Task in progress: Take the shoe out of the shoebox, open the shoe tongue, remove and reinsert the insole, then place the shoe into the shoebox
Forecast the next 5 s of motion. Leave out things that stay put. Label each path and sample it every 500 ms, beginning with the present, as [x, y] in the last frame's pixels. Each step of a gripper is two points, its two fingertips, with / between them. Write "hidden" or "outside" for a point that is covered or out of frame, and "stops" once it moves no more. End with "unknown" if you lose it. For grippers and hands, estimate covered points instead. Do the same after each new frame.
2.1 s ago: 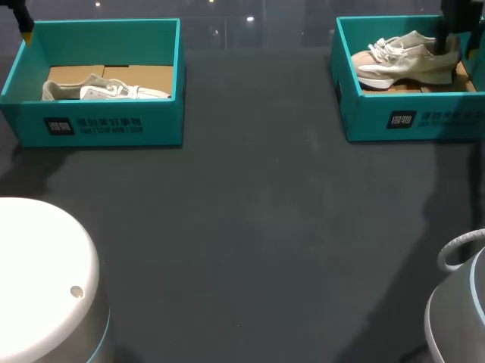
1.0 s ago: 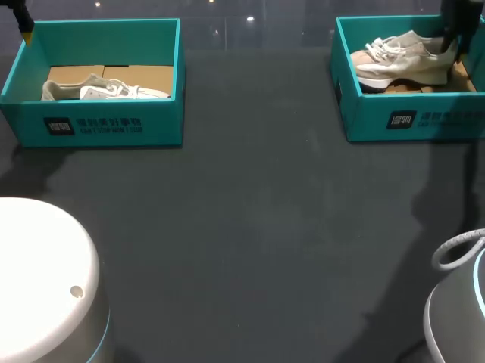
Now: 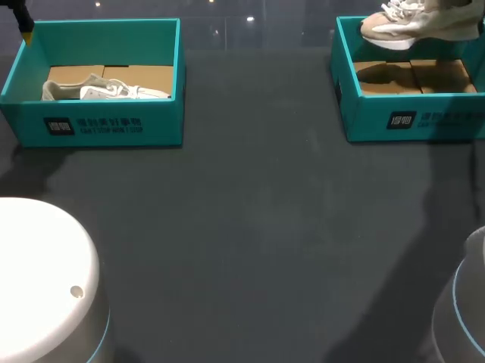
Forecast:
beige and white sneaker: [421, 20] [410, 10] [399, 0] [378, 33] [357, 65] [333, 99] [308, 134] [292, 148] [273, 185] [263, 207] [258, 213]
robot's right gripper: [481, 15]/outside outside outside [443, 6]/[453, 4] [430, 62]/[440, 60] [407, 105]/[417, 103] [383, 131]/[392, 130] [361, 143]/[370, 142] [343, 182]/[352, 181] [332, 205]/[340, 205] [324, 216]/[332, 217]

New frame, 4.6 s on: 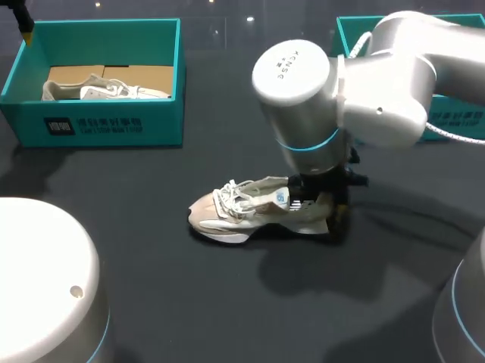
beige and white sneaker: [261, 210] [258, 213] [256, 220] [253, 222] stops
robot's right gripper: [330, 207]/[338, 207] [324, 217]/[332, 218] [322, 218]/[330, 218] [321, 218]/[329, 218] [315, 221]/[329, 221] [309, 206]/[352, 204] [321, 194]/[366, 189] [339, 194]/[377, 179] [352, 201]/[375, 176] [365, 207]/[371, 175] [380, 236]/[377, 202]

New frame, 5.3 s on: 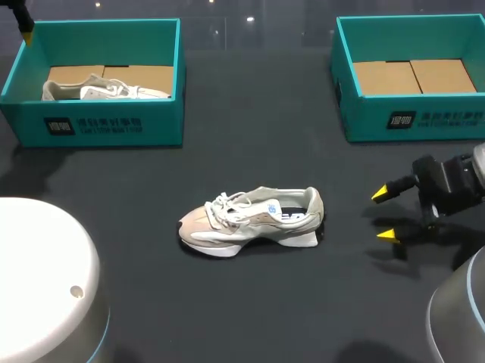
robot's right gripper: [379, 239]/[374, 205] [363, 237]/[357, 203] [373, 239]/[369, 206] [367, 238]/[363, 206] [363, 237]/[359, 206] [349, 239]/[348, 206] [332, 235]/[331, 204] [321, 234]/[319, 202] [315, 232]/[313, 201] [311, 236]/[308, 203] [305, 237]/[301, 205]

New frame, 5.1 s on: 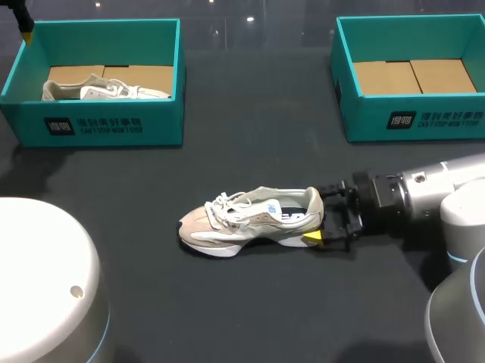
robot's left gripper: [25, 42]/outside [25, 42]/outside [25, 42]/outside [25, 42]/outside [28, 36]/outside [44, 60]/outside [74, 77]/[45, 103] [75, 82]/[67, 111] [105, 105]/[124, 130] [117, 129]/[154, 140] [142, 155]/[188, 152]
robot's right gripper: [304, 238]/[300, 205] [297, 238]/[293, 205] [294, 237]/[290, 208] stops

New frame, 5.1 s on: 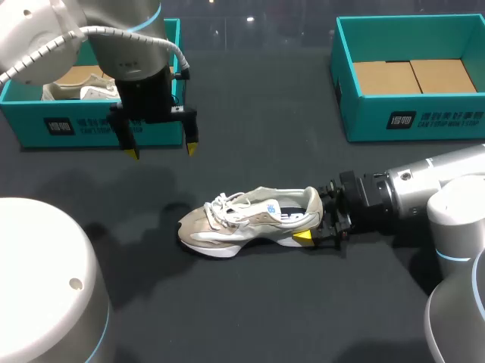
robot's left gripper: [141, 156]/[188, 150] [187, 176]/[233, 170] [209, 175]/[254, 172] [228, 189]/[272, 188] [243, 203]/[284, 205] [242, 210]/[279, 215] [234, 208]/[268, 216] [242, 207]/[260, 211] [242, 201]/[243, 201] [216, 201]/[217, 201] [195, 216]/[197, 215]

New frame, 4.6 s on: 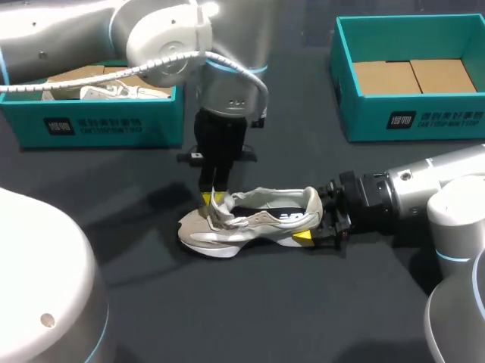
robot's left gripper: [209, 202]/[210, 202] [194, 219]/[196, 218] [177, 223]/[194, 219] [162, 222]/[194, 217] [178, 192]/[209, 190] [190, 174]/[222, 174] [196, 167]/[226, 170] [204, 161]/[233, 169] [216, 153]/[241, 162] [220, 146]/[247, 167] [226, 139]/[247, 166]

